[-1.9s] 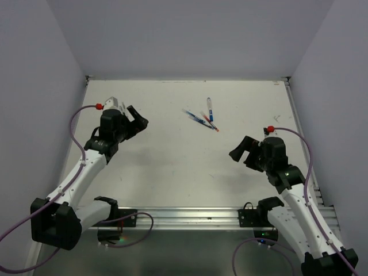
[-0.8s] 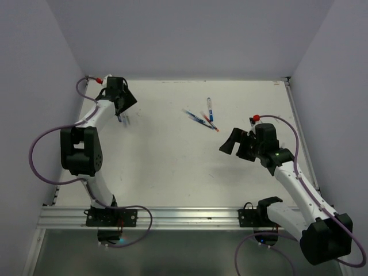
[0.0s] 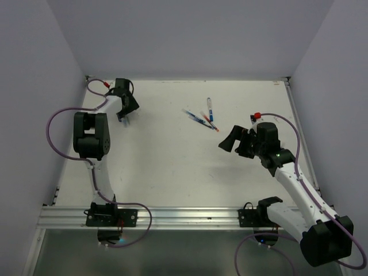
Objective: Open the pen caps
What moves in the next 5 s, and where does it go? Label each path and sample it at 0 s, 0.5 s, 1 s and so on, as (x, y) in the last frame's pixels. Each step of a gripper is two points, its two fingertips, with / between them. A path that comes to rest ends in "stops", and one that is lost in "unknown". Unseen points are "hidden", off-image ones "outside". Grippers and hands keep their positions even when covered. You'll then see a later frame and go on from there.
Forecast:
thin white pen: (126, 113) (127, 113) (140, 110) (171, 117) (188, 130) (197, 138) (197, 139) (198, 137) (196, 137) (196, 136) (198, 126)
small clear pen cap: (129, 122) (131, 121) (143, 119) (170, 128) (184, 143) (192, 151) (192, 153) (192, 151) (191, 151) (191, 151) hidden
robot's left gripper: (125, 115)/(135, 110) (127, 116)/(134, 112) (136, 110)/(136, 110) (183, 123)/(184, 123) (192, 141)/(193, 141) (195, 143)/(195, 143) (189, 146)/(196, 148) (190, 154)/(193, 155) (191, 154)/(193, 155) (193, 154)/(193, 154) (188, 162)/(188, 162)
robot's right gripper: (220, 145)/(235, 149) (219, 144)/(234, 149) (219, 144)/(234, 149) (210, 139)/(223, 144) (205, 132)/(213, 135) (195, 137)/(201, 139) (194, 135)/(195, 136) (194, 134)/(194, 134) (191, 137)/(192, 137) (191, 138)/(191, 138) (207, 106)/(208, 107)

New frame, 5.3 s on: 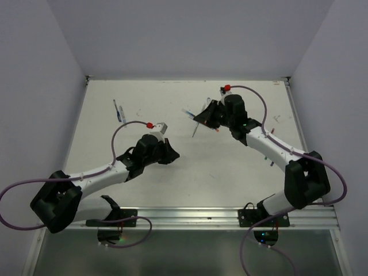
thin white pen: (199, 120) (196, 155) (193, 160) (191, 164) stops
robot's left gripper: (178, 155)/(178, 155) (149, 157)/(149, 157) (149, 163)/(149, 163) (147, 163)/(151, 162) (137, 163)/(149, 158) (124, 118)/(136, 113) (120, 116)/(131, 111) (121, 108)/(132, 104) (119, 112)/(128, 109) (120, 113)/(129, 110) (123, 113)/(127, 111)
robot's right gripper: (195, 119)/(196, 119) (192, 153)/(192, 153) (191, 162)/(192, 162) (187, 161)/(192, 161) (183, 158)/(200, 157) (195, 147)/(213, 145) (207, 148)/(226, 143) (205, 149)/(223, 144) stops

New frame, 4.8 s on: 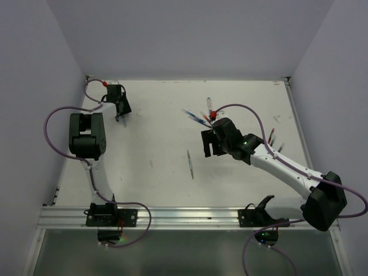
white and light blue pen: (123, 116) (132, 118) (165, 124) (179, 134) (185, 142) (186, 145) (190, 142) (191, 140) (192, 138) (195, 130) (198, 119)
light blue pen cap: (125, 124) (133, 125) (162, 133) (175, 144) (180, 152) (182, 155) (186, 152) (187, 150) (187, 148) (187, 151) (183, 159)
robot's left gripper: (122, 113)/(128, 111) (130, 111)/(130, 111) (167, 117)/(167, 117) (184, 135)/(184, 135) (188, 137)/(188, 137) (188, 138)/(188, 138) (182, 137)/(189, 139) (185, 151)/(188, 153) (186, 153)/(186, 153) (184, 149)/(184, 149) (185, 169)/(185, 169)
robot's right gripper: (205, 150)/(221, 146) (205, 149)/(225, 145) (197, 146)/(214, 145) (188, 138)/(196, 139) (186, 133)/(191, 134) (187, 133)/(189, 133) (191, 132)/(192, 132) (192, 130)/(193, 131) (194, 130)/(195, 131) (197, 129)/(198, 129) (201, 106)/(202, 107)

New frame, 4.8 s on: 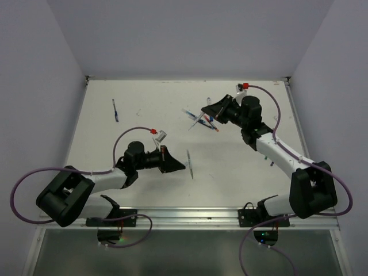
white and light blue pen: (198, 119) (199, 125) (201, 150) (201, 161) (199, 163) (197, 164) (195, 164) stops
light blue pen cap: (186, 164) (178, 151) hidden hidden hidden hidden (145, 166) stops
robot's left gripper: (185, 166)/(185, 166) (168, 151)/(168, 151) (141, 161)/(141, 161) (139, 169)/(139, 169) (141, 166)/(144, 165) (141, 164)/(148, 161) (134, 162)/(147, 157) (115, 124)/(128, 117) (112, 121)/(120, 118) (113, 115)/(118, 113) (116, 115)/(116, 115)
robot's right gripper: (202, 110)/(203, 110) (203, 115)/(204, 115) (200, 146)/(202, 146) (199, 153)/(200, 153) (197, 155)/(198, 155) (194, 155)/(196, 155) (188, 154)/(196, 153) (196, 142)/(210, 141) (207, 150)/(223, 147) (206, 147)/(223, 144) (204, 147)/(222, 143)

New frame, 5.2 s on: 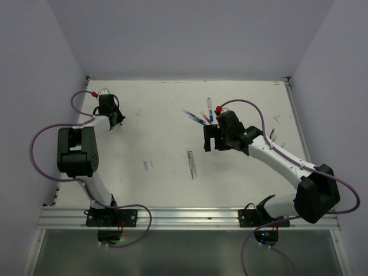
dark blue ballpoint pen: (118, 113) (161, 131) (171, 143) (175, 145) (175, 145) (175, 145) (175, 145) (181, 133) (196, 122) (203, 150) (203, 160)
dark blue pen cap: (121, 122) (158, 144) (167, 156) (171, 159) (172, 159) (172, 159) (172, 159) (171, 162) (163, 164) (149, 156) hidden
robot's left gripper: (120, 118)/(120, 118) (158, 136)/(158, 136) (169, 149)/(169, 149) (173, 153)/(173, 153) (171, 153)/(174, 153) (174, 155)/(175, 155) (173, 158)/(176, 158) (176, 159)/(176, 159) (167, 168)/(167, 168) (145, 162)/(145, 162) (140, 170)/(140, 170)
robot's right gripper: (205, 147)/(224, 145) (198, 143)/(213, 143) (175, 141)/(182, 142) (171, 142)/(176, 143) (172, 142)/(172, 142) (172, 142)/(173, 142) (172, 141)/(172, 142) (174, 141)/(174, 141) (189, 114)/(189, 114) (200, 151)/(201, 151) (200, 158)/(201, 158)

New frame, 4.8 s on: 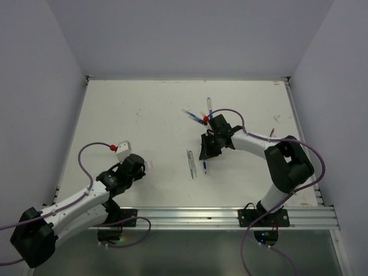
dark blue ballpoint pen: (204, 160) (202, 160) (200, 161) (194, 163) stops
blue pen with clear cap: (194, 116) (194, 116) (194, 116) (194, 116) (194, 116) (194, 116) (194, 116) (194, 116) (194, 116) (194, 123) (194, 131)
robot's left gripper: (140, 169)/(140, 169) (138, 172)/(142, 171) (137, 171)/(145, 168) (136, 166)/(144, 162) (137, 164)/(146, 161) (141, 163)/(150, 160) (142, 162)/(152, 160) (142, 163)/(152, 161) (143, 163)/(153, 161) (145, 164)/(155, 161) (153, 152)/(162, 149)
robot's right gripper: (201, 158)/(202, 158) (199, 158)/(200, 158) (198, 160)/(200, 160) (194, 159)/(198, 158) (196, 123)/(201, 122) (203, 129)/(208, 128) (202, 129)/(208, 127) (202, 125)/(207, 123) (202, 126)/(207, 124) (204, 125)/(204, 125) (196, 134)/(197, 134)

